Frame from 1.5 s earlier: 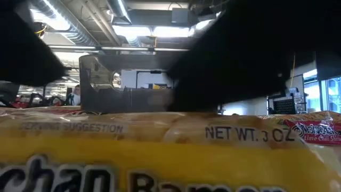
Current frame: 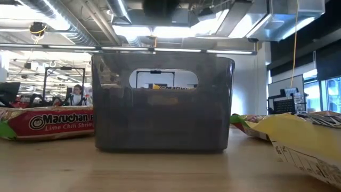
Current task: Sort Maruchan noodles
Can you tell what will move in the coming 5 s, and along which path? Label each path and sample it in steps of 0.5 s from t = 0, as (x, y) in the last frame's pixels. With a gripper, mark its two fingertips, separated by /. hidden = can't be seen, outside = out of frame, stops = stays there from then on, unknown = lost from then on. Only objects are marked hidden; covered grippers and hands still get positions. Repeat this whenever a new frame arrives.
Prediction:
grey translucent plastic bin: (163, 102) (171, 102) (180, 102) (189, 101) stops
yellow Maruchan ramen packet: (325, 149) (330, 150) (336, 151) (340, 152) (340, 152) (340, 152) (340, 151) (340, 150) (340, 151) (340, 111) (333, 59)
red lime chili shrimp ramen packet: (293, 129) (298, 129) (303, 129) (308, 129) stops

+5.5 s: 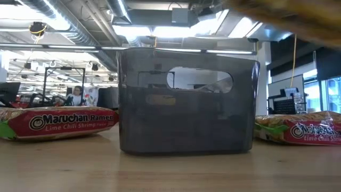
yellow Maruchan ramen packet: (314, 8) (233, 38) (184, 63) (184, 79) (185, 96) (185, 106) stops
robot's left gripper: outside (111, 16)/outside (104, 35)/outside (103, 34)/outside (103, 34)/outside (108, 39)/outside outside outside outside stops
robot's right gripper: outside (195, 26)/(195, 31) (184, 65)/(183, 68) (184, 87)/(183, 88) (185, 83)/(183, 89) (203, 36)/(193, 50) (249, 16)/(227, 39) (322, 5)/(277, 39) outside/(334, 36) (317, 79)/(295, 87) outside/(318, 106)

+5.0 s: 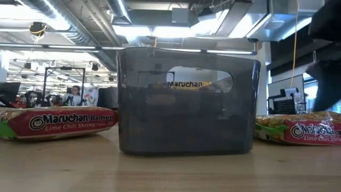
red lime chili shrimp ramen packet: (308, 129) (335, 135) (338, 136) (340, 137) (340, 139) (340, 140) (340, 135) (340, 130) hidden hidden hidden
robot's right gripper: outside/(318, 106) outside outside outside outside outside outside outside outside outside outside

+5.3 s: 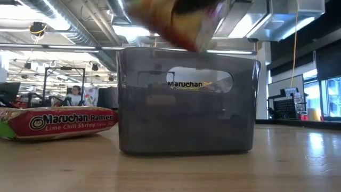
grey translucent plastic bin: (187, 101) (189, 102) (191, 102) (193, 103) (194, 103) stops
red lime chili shrimp ramen packet: (176, 8) (178, 63) (180, 90) (182, 99) (181, 103) stops
red lime chili shrimp ramen packet: (56, 123) (56, 123) (56, 123) (56, 123) (56, 123) (56, 123) (56, 123) (56, 123) (37, 124) (7, 126) (15, 130)
robot's left gripper: outside (54, 57)/(50, 52) (56, 75)/(51, 74) (57, 75)/(54, 66) (69, 76)/(71, 67) (69, 83)/(74, 76) (32, 36)/(37, 38) (60, 91)/(74, 85) (13, 116)/(10, 108) outside outside
robot's right gripper: (176, 2)/(173, 10) (170, 75)/(167, 76) (181, 94)/(177, 92) (184, 88)/(180, 88) (177, 77)/(177, 74) (195, 37)/(191, 43) (225, 4)/(209, 22) outside/(203, 18) outside/(202, 18) outside/(200, 13) outside/(202, 12)

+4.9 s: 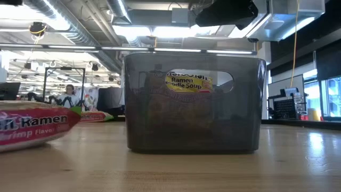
grey translucent plastic bin: (194, 103) (207, 103) (210, 103) (233, 105) (239, 106) (239, 106) (238, 106) (238, 106) (240, 106) (243, 106) (245, 107)
red lime chili shrimp ramen packet: (181, 103) (182, 103) (183, 103) (202, 103) (207, 103) stops
red lime chili shrimp ramen packet: (6, 127) (50, 144) (82, 146) (111, 149) (117, 149) (117, 149) (119, 151) (146, 155) (214, 155) (311, 146) (340, 141)
robot's left gripper: outside (13, 134)/outside (65, 112)/outside (156, 105)/(161, 54) (95, 75)/outside (9, 60)/outside outside outside outside (55, 19)/outside outside
robot's right gripper: outside/(201, 12) outside/(206, 10) outside/(216, 10) outside/(232, 16) outside outside/(148, 24) (213, 91)/(213, 91) (161, 121)/(161, 121) outside outside outside

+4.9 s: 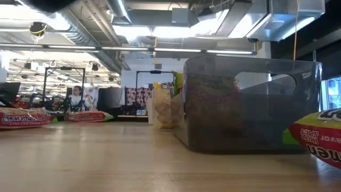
grey translucent plastic bin: (243, 106) (252, 108) (261, 110) (266, 111) stops
red lime chili shrimp ramen packet: (207, 103) hidden hidden hidden hidden (217, 100) stops

